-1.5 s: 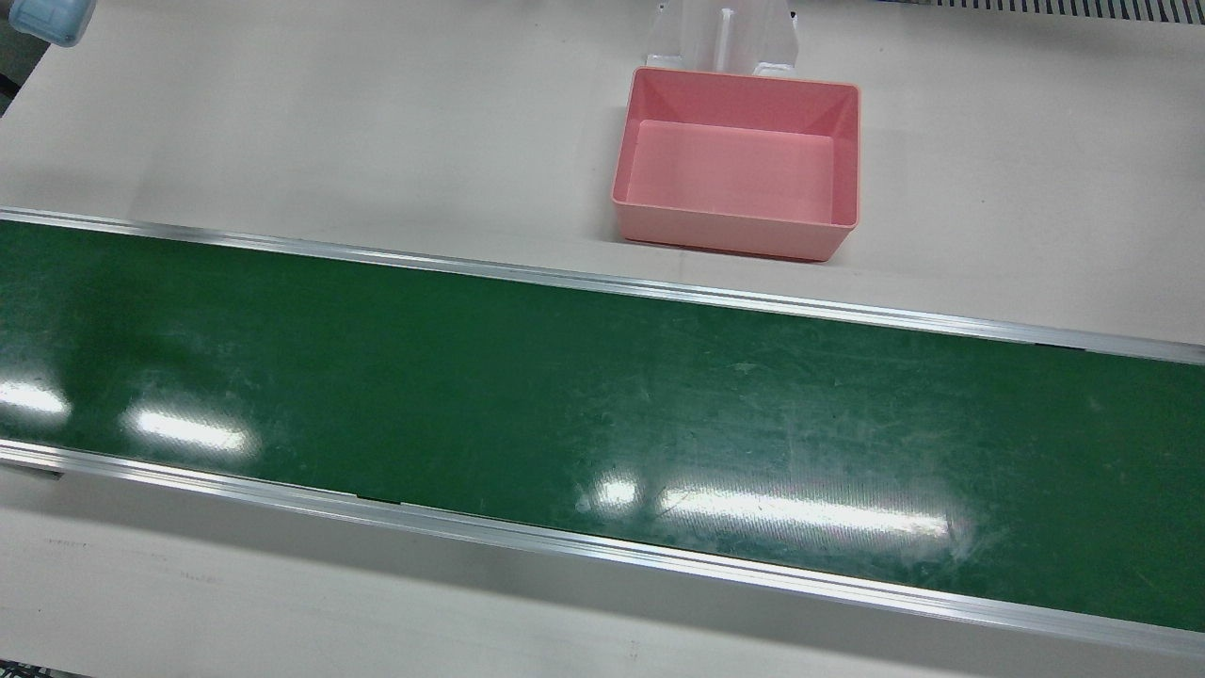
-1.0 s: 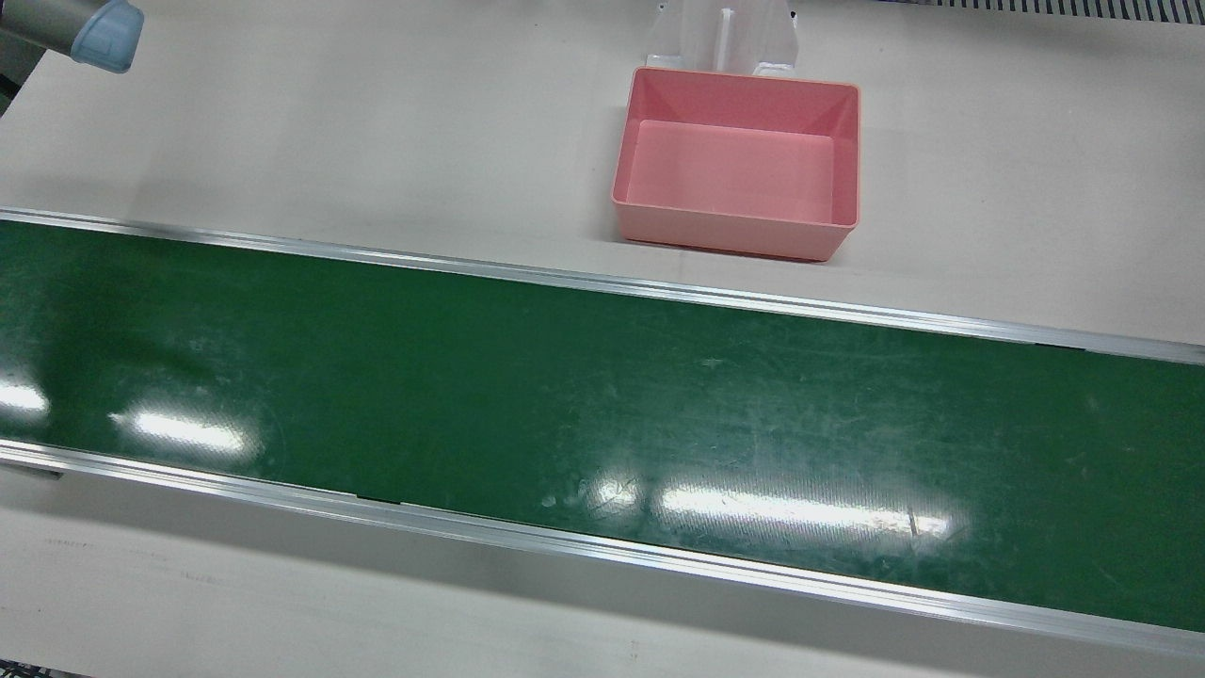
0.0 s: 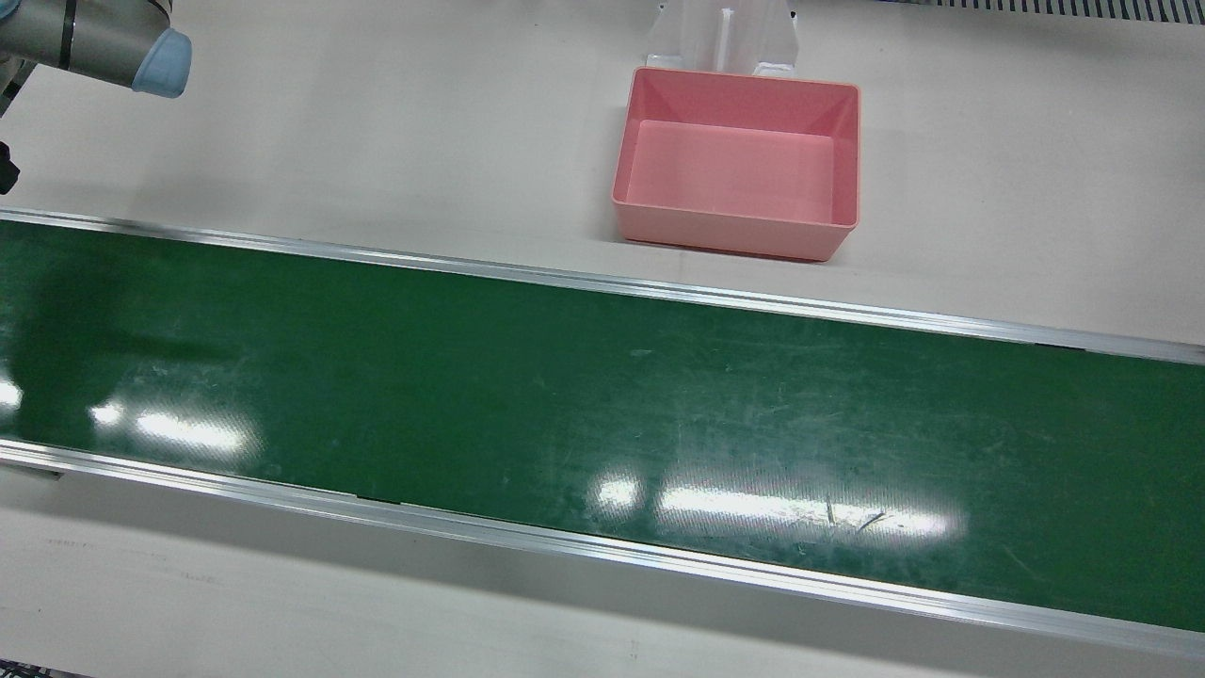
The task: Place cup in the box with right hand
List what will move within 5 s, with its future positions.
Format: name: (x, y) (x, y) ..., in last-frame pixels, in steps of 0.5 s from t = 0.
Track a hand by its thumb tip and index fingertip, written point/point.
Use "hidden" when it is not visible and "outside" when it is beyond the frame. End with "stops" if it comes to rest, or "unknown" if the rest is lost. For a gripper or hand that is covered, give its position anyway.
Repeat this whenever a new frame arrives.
light blue plastic cup: hidden hidden hidden hidden hidden hidden hidden hidden (1189, 502) (1170, 492) (1151, 481)

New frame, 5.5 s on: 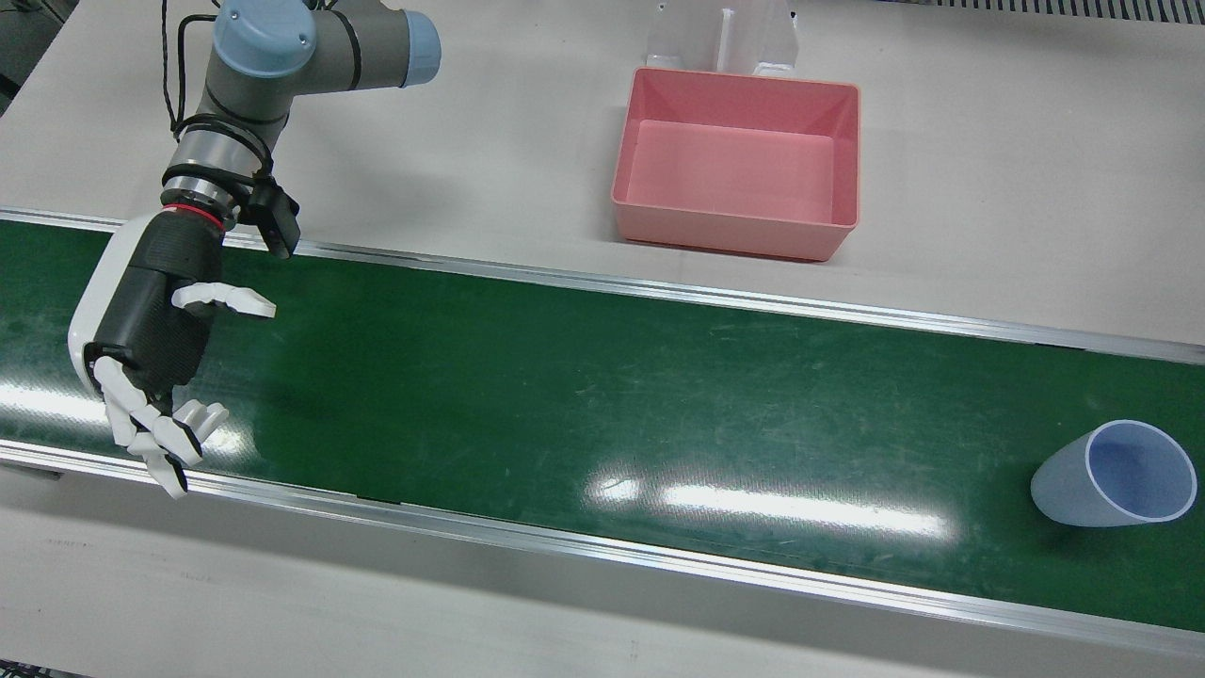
light blue plastic cup: (1115, 475) (1068, 468) (1021, 462) (977, 455) (932, 448) (887, 441) (843, 434) (798, 427) (754, 421) (710, 415) (669, 410)
white five-fingered robot hand: (273, 311)/(198, 460) (360, 313)/(297, 449) (447, 316)/(395, 438) (489, 328)/(434, 457) (528, 340)/(469, 478) (559, 349)/(496, 495) (555, 341)/(491, 493) (552, 334)/(487, 491) (551, 332)/(487, 490) (556, 336)/(494, 489) (562, 337)/(503, 488)

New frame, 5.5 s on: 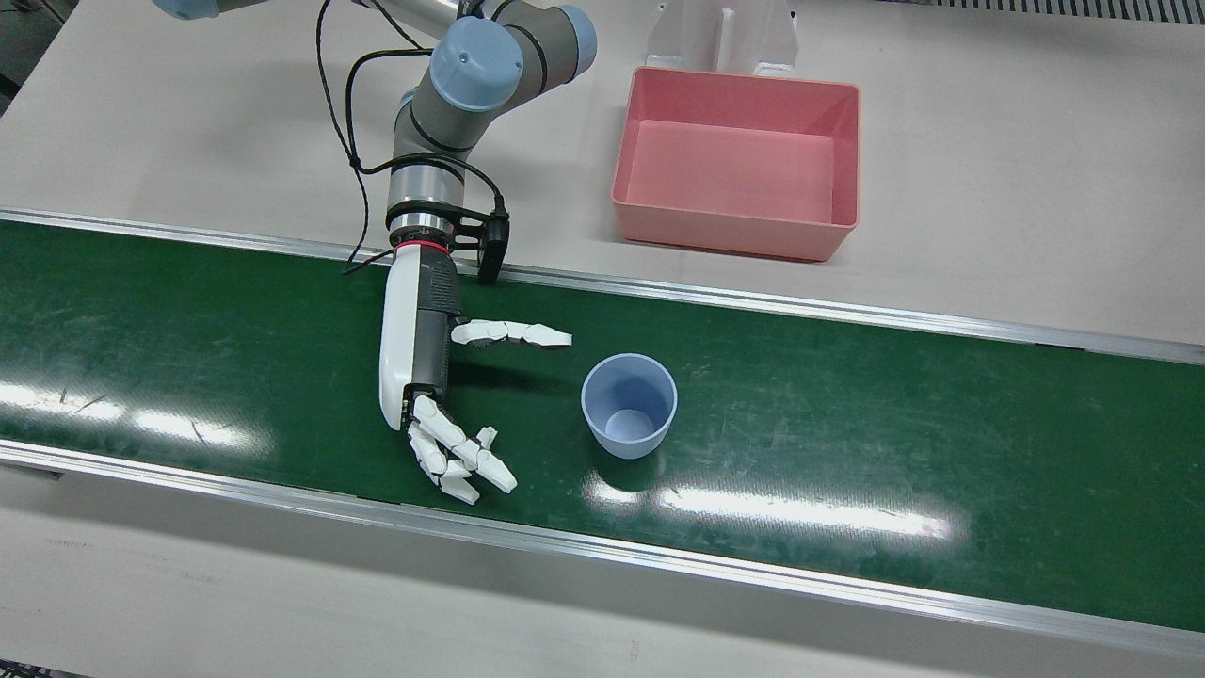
light blue plastic cup: (629, 405) (584, 398) (550, 394) (525, 390) (523, 382) (522, 375) (586, 275) (651, 173) (720, 115) (744, 91) (737, 96)
white five-fingered robot hand: (569, 339)/(512, 486) (577, 339)/(522, 484) (580, 339)/(527, 482) (580, 339)/(529, 480) (579, 340)/(535, 462) (578, 341)/(540, 445) (635, 233)/(613, 332) (694, 123)/(688, 215) (751, 69)/(762, 154) (771, 47)/(787, 135) (754, 47)/(768, 147)

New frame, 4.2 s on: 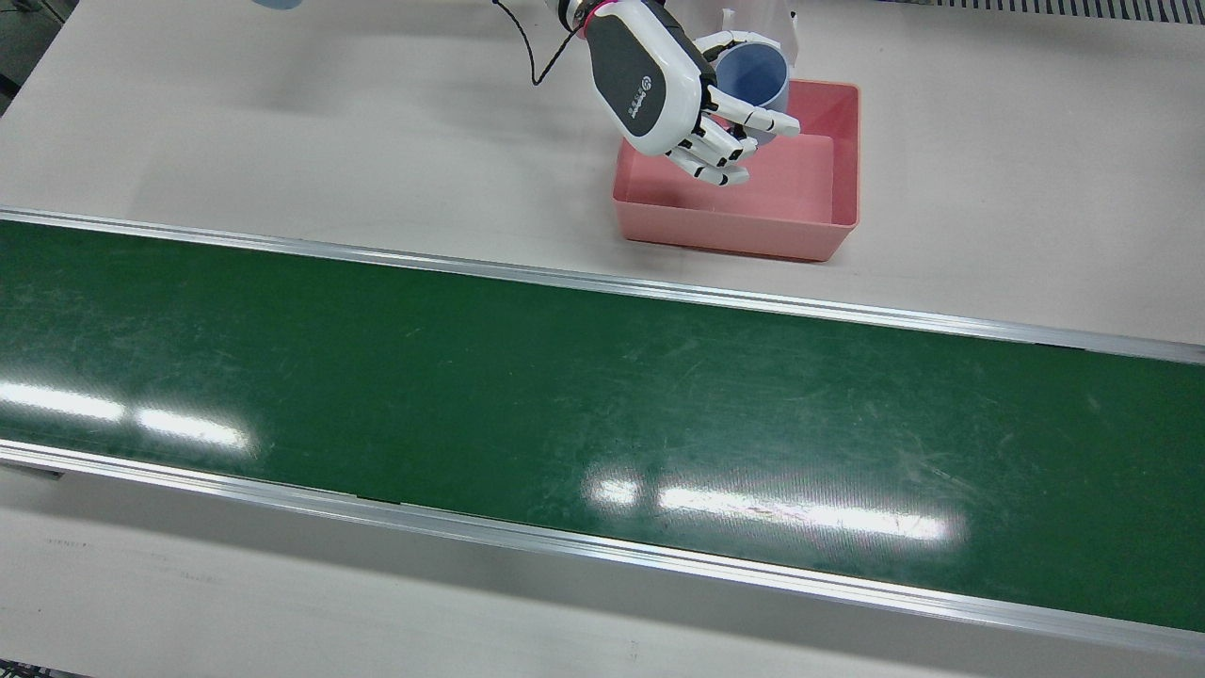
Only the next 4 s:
light blue plastic cup: (751, 90) (737, 92) (751, 107) (780, 131) (793, 140) stops
white five-fingered robot hand: (778, 47)/(796, 128) (765, 47)/(780, 140) (738, 46)/(752, 153) (701, 44)/(717, 166) (549, 84)/(564, 205) (310, 156)/(322, 265) (139, 207)/(149, 307) outside outside

